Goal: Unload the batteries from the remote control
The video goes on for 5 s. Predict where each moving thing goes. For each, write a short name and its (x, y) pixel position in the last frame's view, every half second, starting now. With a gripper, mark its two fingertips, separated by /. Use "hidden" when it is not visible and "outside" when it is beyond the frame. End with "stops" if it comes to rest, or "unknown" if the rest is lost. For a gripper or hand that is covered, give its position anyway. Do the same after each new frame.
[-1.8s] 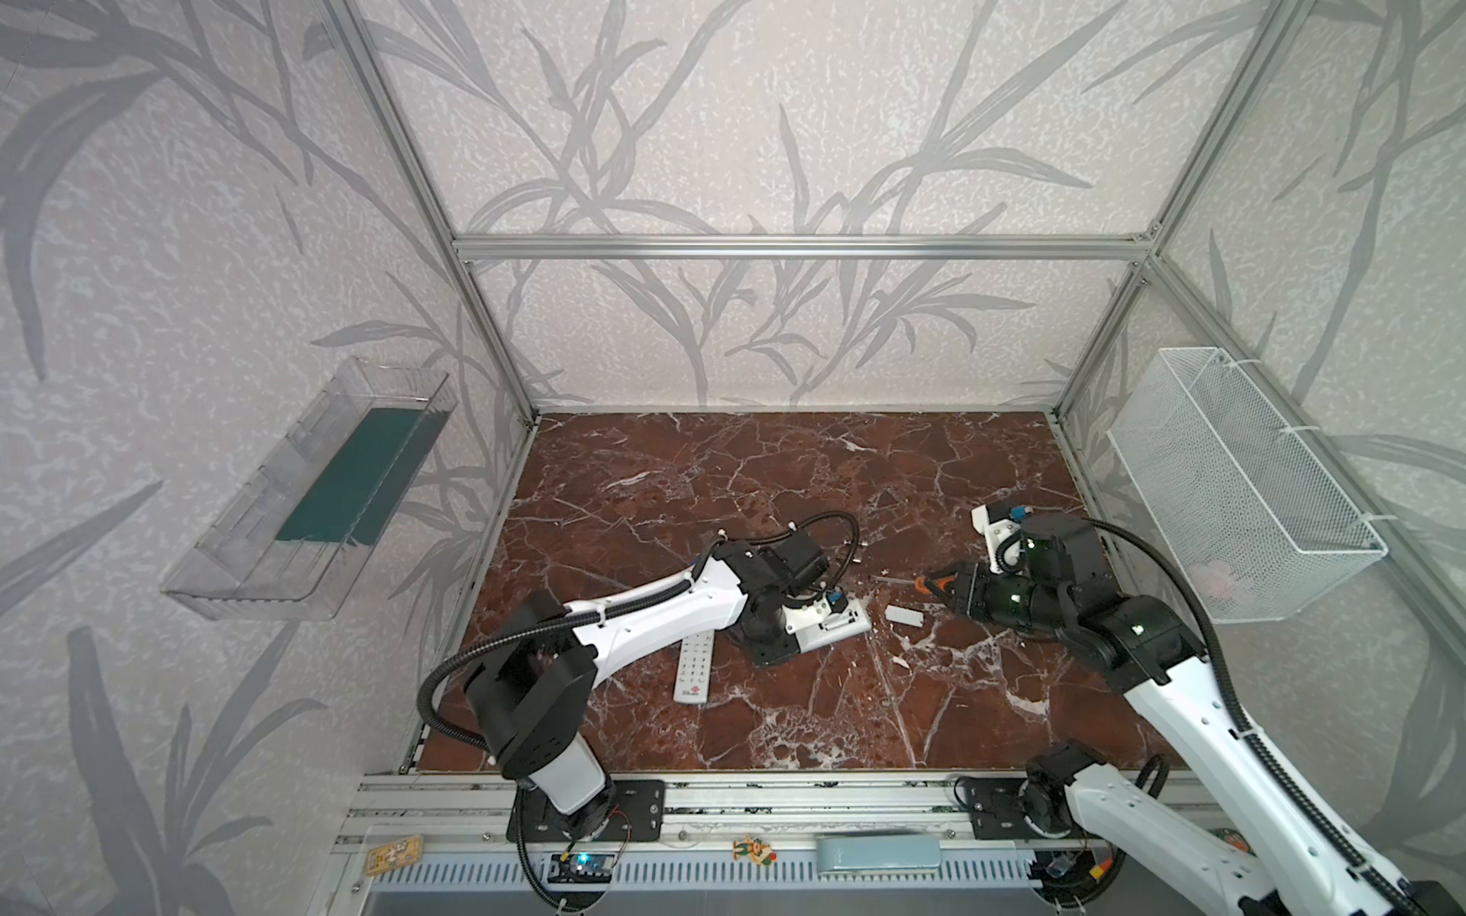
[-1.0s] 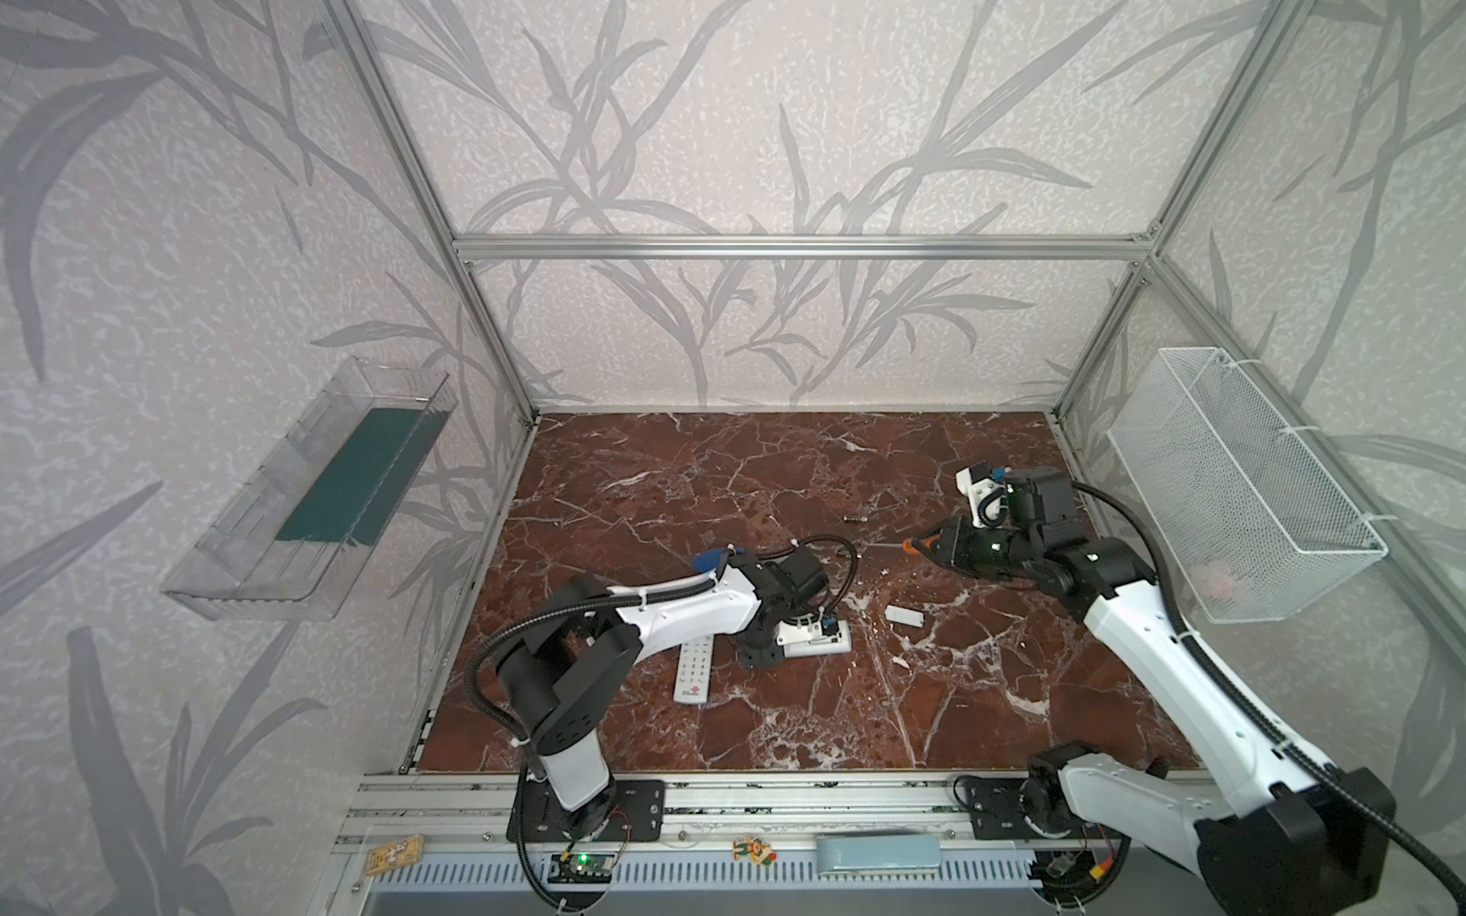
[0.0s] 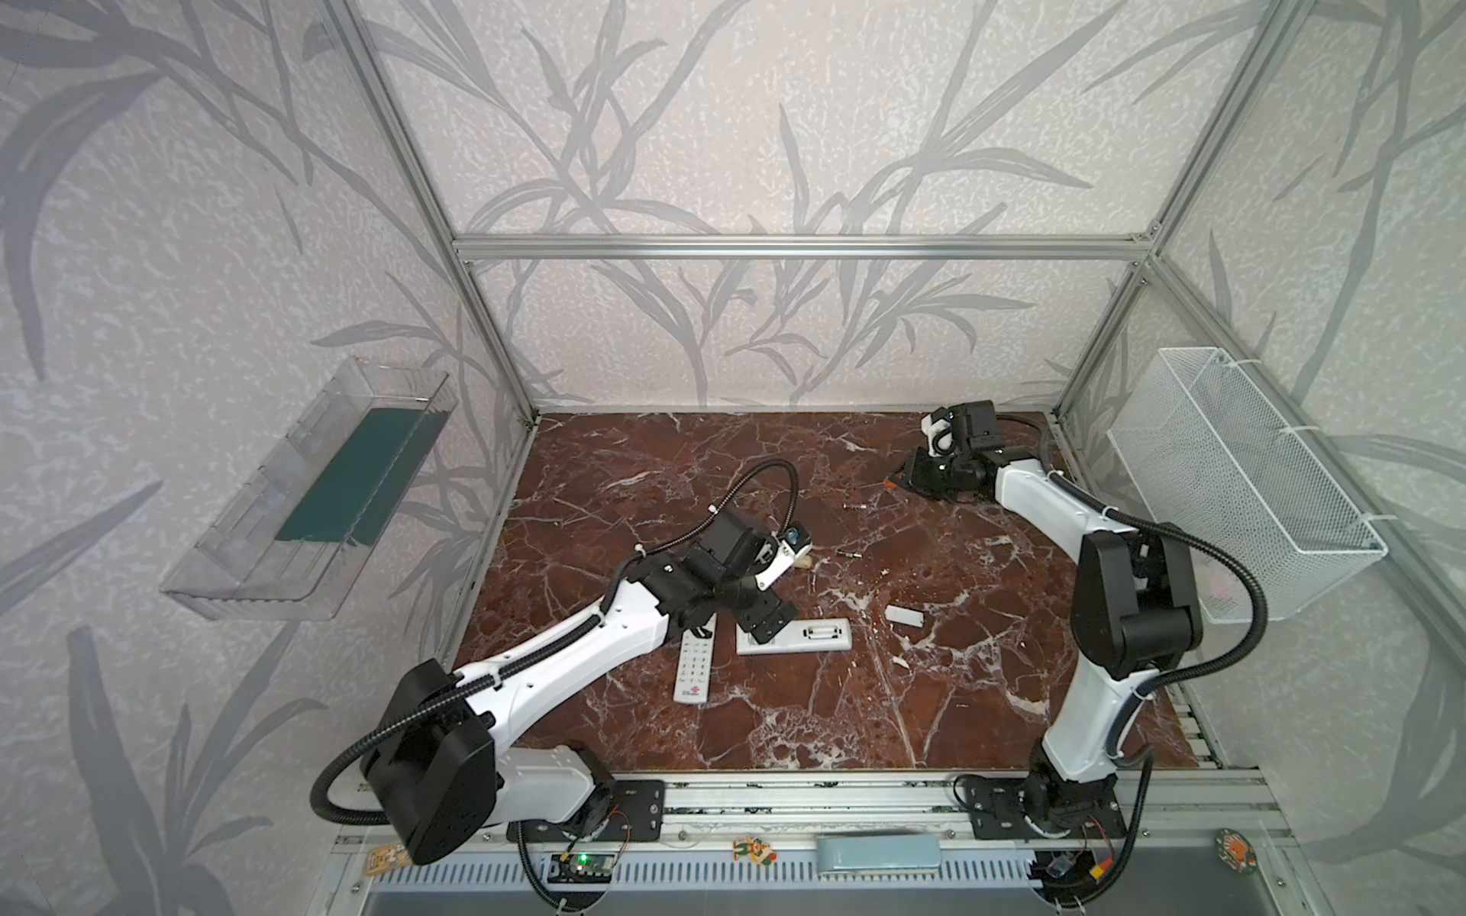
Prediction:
orange-handled screwdriver: (884, 476) (883, 475) (873, 453) (870, 472) (867, 481) (855, 527) (825, 561) (813, 575) (816, 575) (844, 559) (892, 532)
robot's left gripper: (755, 562)/(793, 611) (747, 544)/(796, 563) (820, 460)/(837, 440) (831, 433)/(834, 419) (836, 428)/(836, 427) (825, 465)/(826, 464) (821, 501)/(822, 500) (823, 509)/(824, 509) (824, 508)/(825, 508) (823, 510)/(824, 509) (757, 502)/(790, 490)
robot's right gripper: (890, 475)/(901, 480) (890, 476)/(901, 481) (884, 453)/(893, 454) (879, 480)/(888, 479) (877, 483)/(886, 482) (909, 526)/(952, 528) (867, 594)/(901, 583) (823, 621)/(852, 604) (810, 620)/(832, 610) (813, 613)/(824, 608) (885, 567)/(900, 568)

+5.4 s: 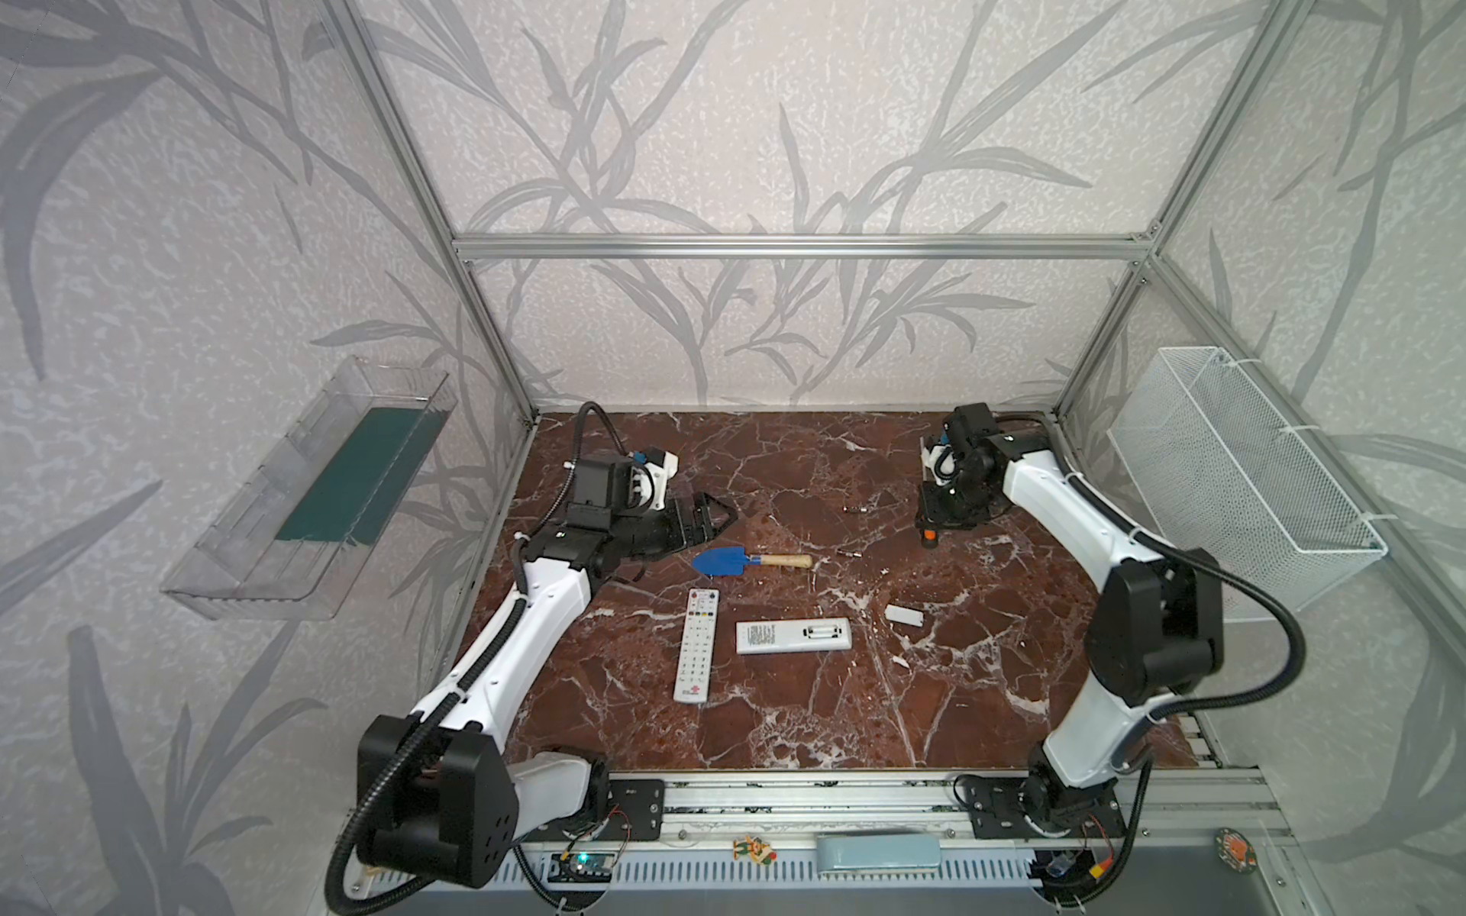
white remote control with buttons: (696, 646) (696, 646) (696, 646) (696, 646) (696, 646) (696, 646) (696, 646) (693, 646) (705, 606) (755, 547) (798, 520)
robot's left gripper: (695, 531)/(735, 515) (674, 562)/(716, 543) (660, 576)/(706, 557) (649, 587)/(698, 568) (655, 609)/(708, 600) (663, 629)/(715, 627) (671, 636)/(714, 637) (681, 634)/(708, 637) (687, 604)/(715, 605) (757, 522)/(776, 518) (801, 506)/(805, 501)
robot's right gripper: (916, 525)/(933, 525) (919, 537)/(936, 534) (911, 546)/(942, 541) (898, 491)/(951, 488) (888, 521)/(927, 527) (895, 573)/(932, 576) (891, 575)/(926, 577) (891, 575)/(925, 578) (890, 572)/(923, 577) (841, 602)/(860, 591) (820, 582)/(822, 562)

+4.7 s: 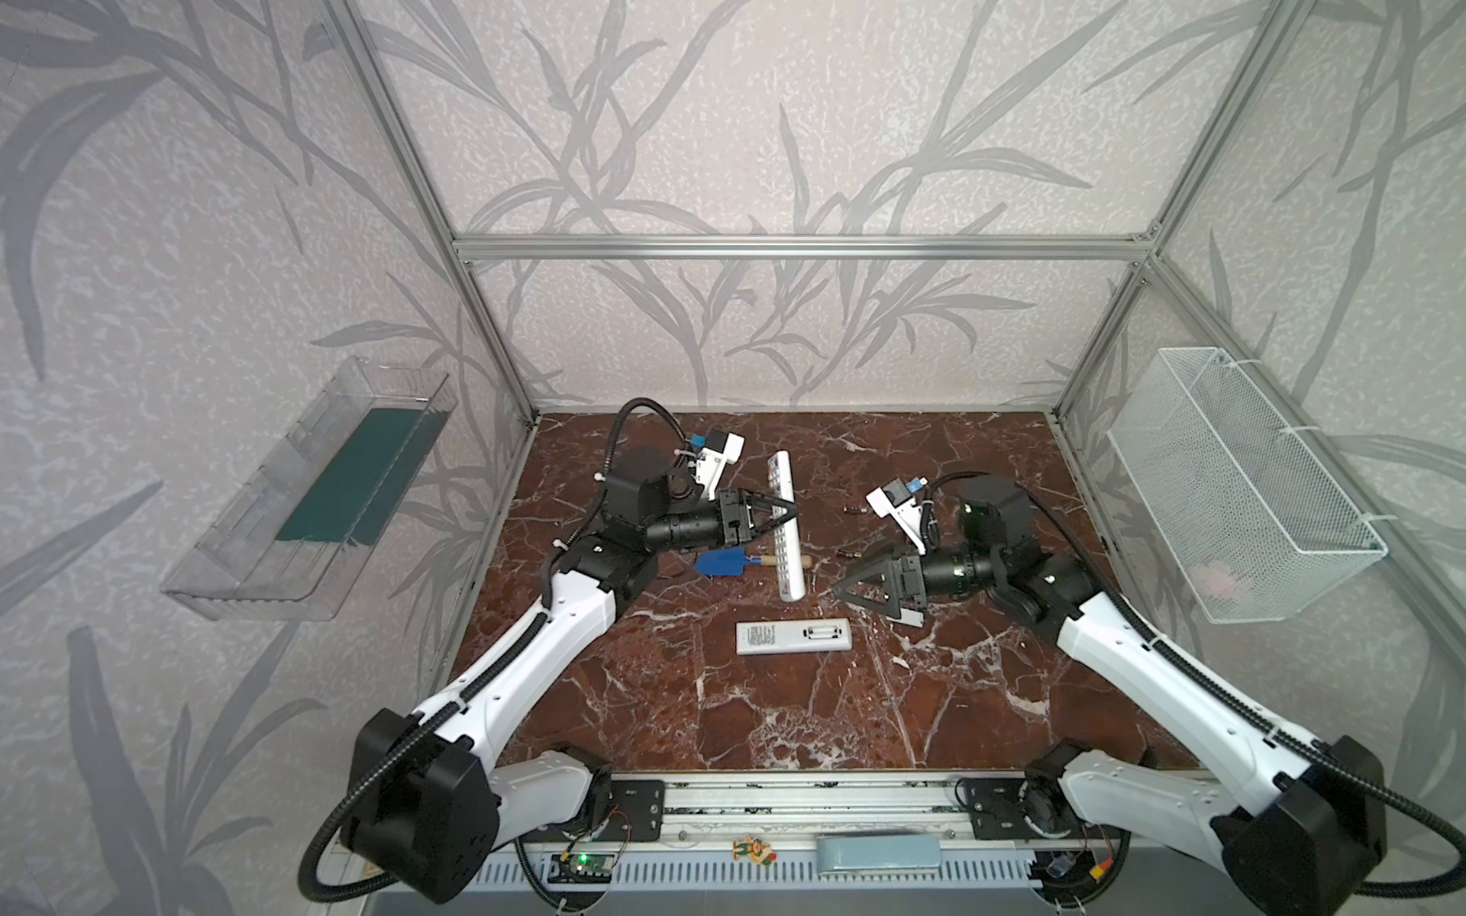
white remote control with buttons: (786, 527) (801, 518) (804, 520) (802, 563) (799, 632) (820, 694) (821, 694) (822, 693) (821, 690) (817, 676) (813, 639)
robot's left gripper: (784, 513)/(795, 508) (808, 505)/(809, 501) (809, 504)/(810, 501) (746, 495)/(761, 491) (667, 528)/(715, 533) (674, 550)/(720, 559) (681, 555)/(726, 562) (685, 562)/(728, 569) (685, 563)/(729, 571) (685, 566)/(728, 574) (713, 568)/(745, 554)
robot's right gripper: (834, 591)/(844, 573) (801, 583)/(798, 559) (794, 574)/(793, 560) (809, 578)/(819, 561) (836, 670)/(843, 635) (867, 712)/(860, 673) (850, 714)/(843, 656) (839, 716)/(830, 657) (837, 711)/(830, 657) (829, 703)/(826, 671) (823, 656)/(824, 620)

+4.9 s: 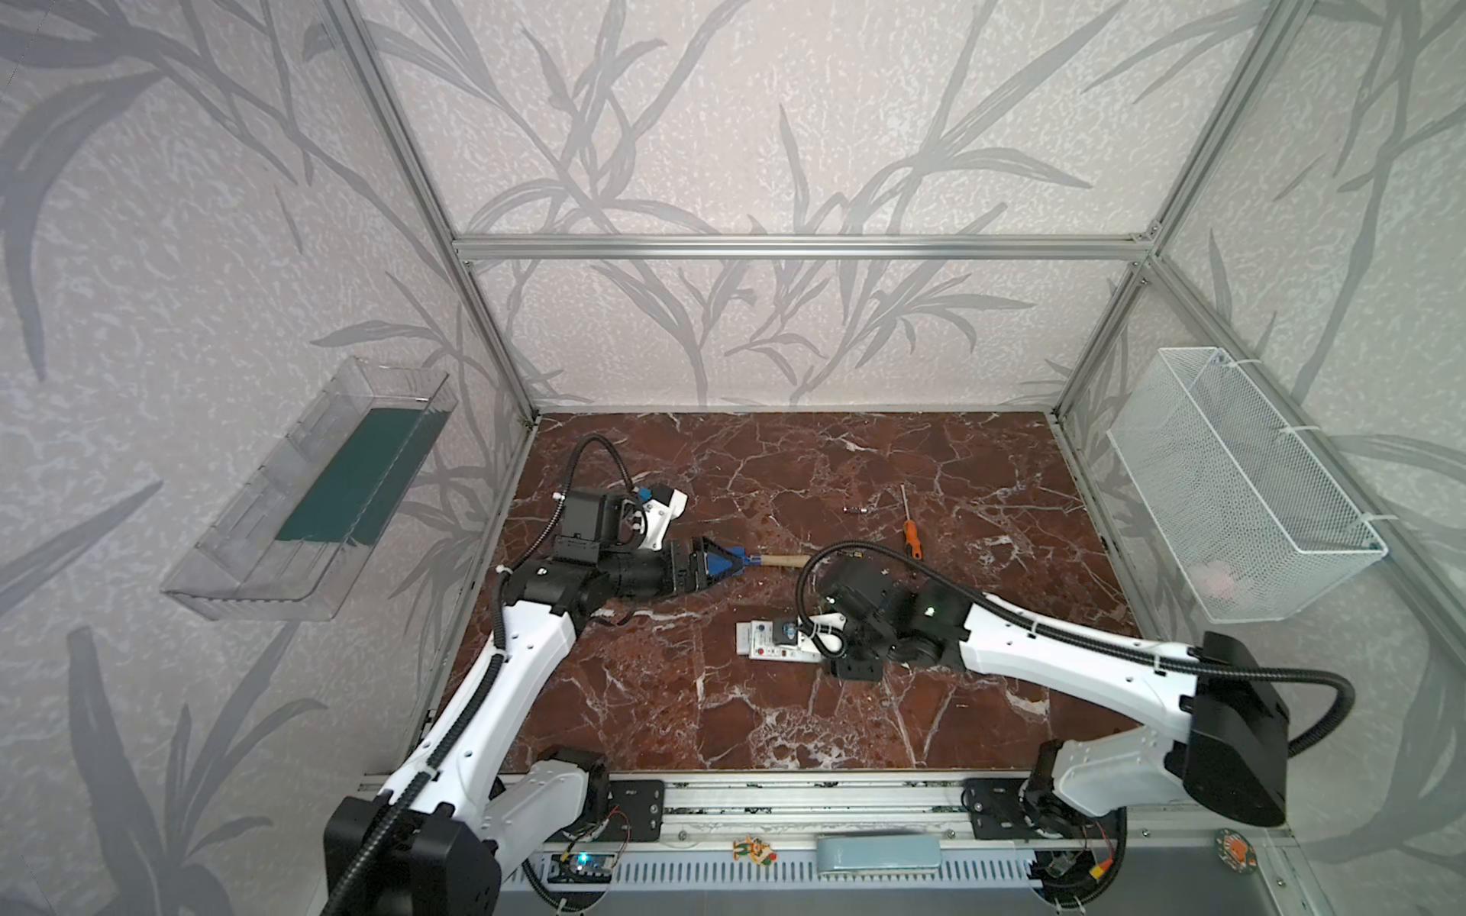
white remote control with buttons: (813, 643) (811, 619) (813, 610) (791, 609) (763, 609) (789, 611) (823, 606) (832, 599) (841, 602) (880, 582) (912, 565)
small white battery cover: hidden hidden hidden hidden hidden hidden (855, 584) (860, 574) (871, 579) (910, 562) (942, 547)
robot's left gripper: (705, 575)/(741, 563) (744, 600)/(766, 588) (768, 613)/(774, 611) (749, 603)/(755, 602) (737, 611)/(743, 617) (754, 615)/(757, 627) (794, 612)/(795, 621) (804, 611)/(804, 619) (798, 603)/(804, 637) (752, 577)/(797, 631) (798, 563)/(827, 546)
robot's right gripper: (823, 664)/(823, 629) (821, 640)/(824, 605) (820, 631)/(825, 596) (824, 629)/(849, 562) (882, 551)/(918, 547) (862, 567)/(889, 603) (842, 547)/(860, 585) (849, 545)/(854, 560) (869, 546)/(872, 559) (924, 518)/(925, 530) (944, 512)/(948, 521)

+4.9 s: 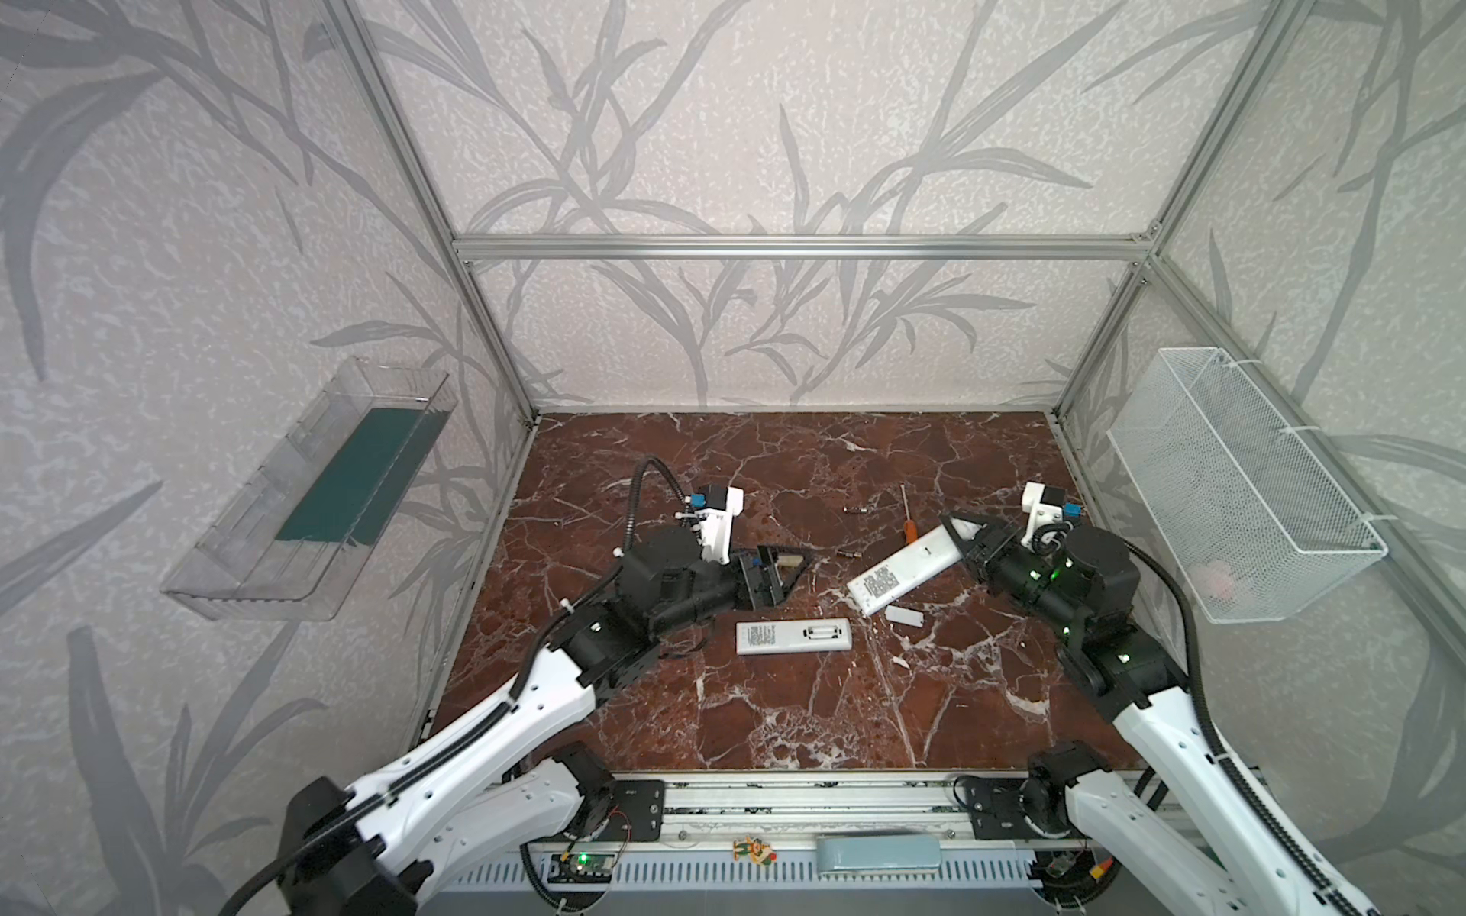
white remote control with buttons: (912, 566) (913, 564) (913, 562) (916, 559) (916, 556) (873, 561) (829, 598) (796, 632) (804, 654) (811, 662) (813, 664)
small white battery cover: (941, 547) (943, 546) (945, 544) (948, 543) (951, 543) (909, 552) (865, 595) (831, 636) (837, 662) (843, 671) (845, 671)
robot's left gripper: (776, 557)/(812, 555) (851, 570)/(854, 532) (879, 580)/(878, 547) (895, 577)/(894, 561) (893, 569)/(892, 562) (846, 575)/(848, 570) (793, 596)/(799, 592) (780, 628)/(787, 627) (785, 661)/(792, 660) stops
robot's right gripper: (943, 512)/(946, 522) (946, 508)/(950, 516) (951, 506)/(954, 515) (962, 506)/(965, 514) (961, 504)/(967, 529) (960, 533)/(993, 571) (948, 561)/(994, 586) (886, 628)/(933, 628) (859, 651)/(908, 648) (844, 669)/(893, 670) (837, 669)/(877, 673)

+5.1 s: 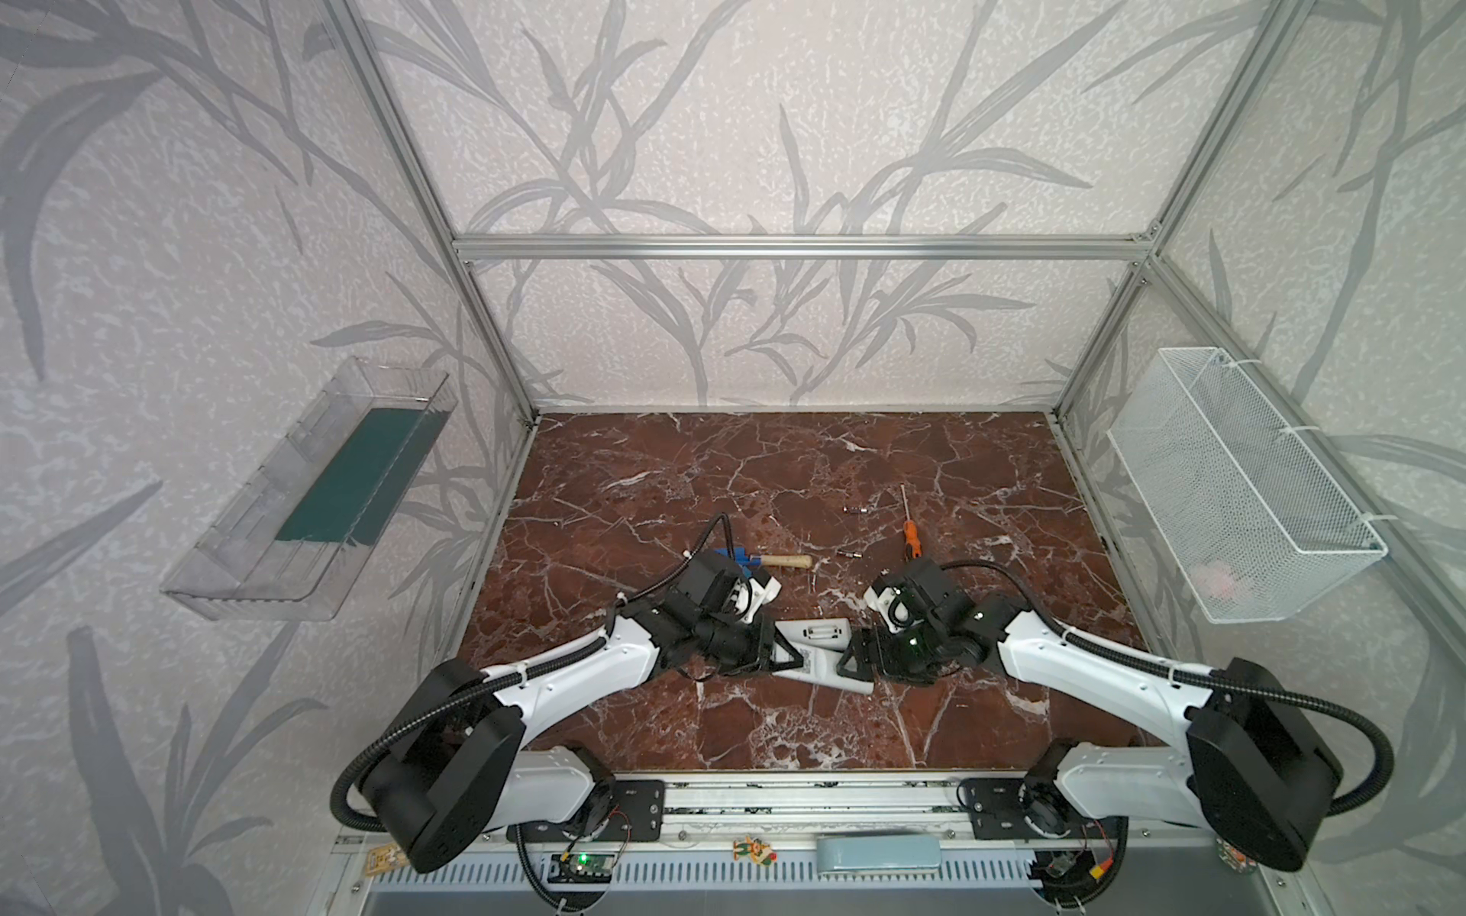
small white battery cover: (845, 671) (846, 672) (847, 673) (848, 671) (861, 668) (906, 674) stops
robot's left gripper: (795, 666)/(802, 664) (797, 668)/(803, 666) (796, 668)/(803, 666) (797, 669)/(804, 667) (797, 659)/(805, 658) (795, 658)/(802, 657) (797, 662)/(804, 661) (771, 677)/(789, 672) (751, 680)/(786, 669) (733, 647)/(771, 644) (738, 610)/(776, 616)
robot's right gripper: (838, 672)/(878, 676) (835, 671)/(873, 676) (837, 671)/(873, 677) (837, 671)/(882, 668) (862, 660)/(908, 653) (899, 649)/(952, 651) (882, 634)/(928, 642) (878, 640)/(922, 647) (876, 641)/(921, 648) (881, 618)/(932, 619) (885, 557)/(934, 558)

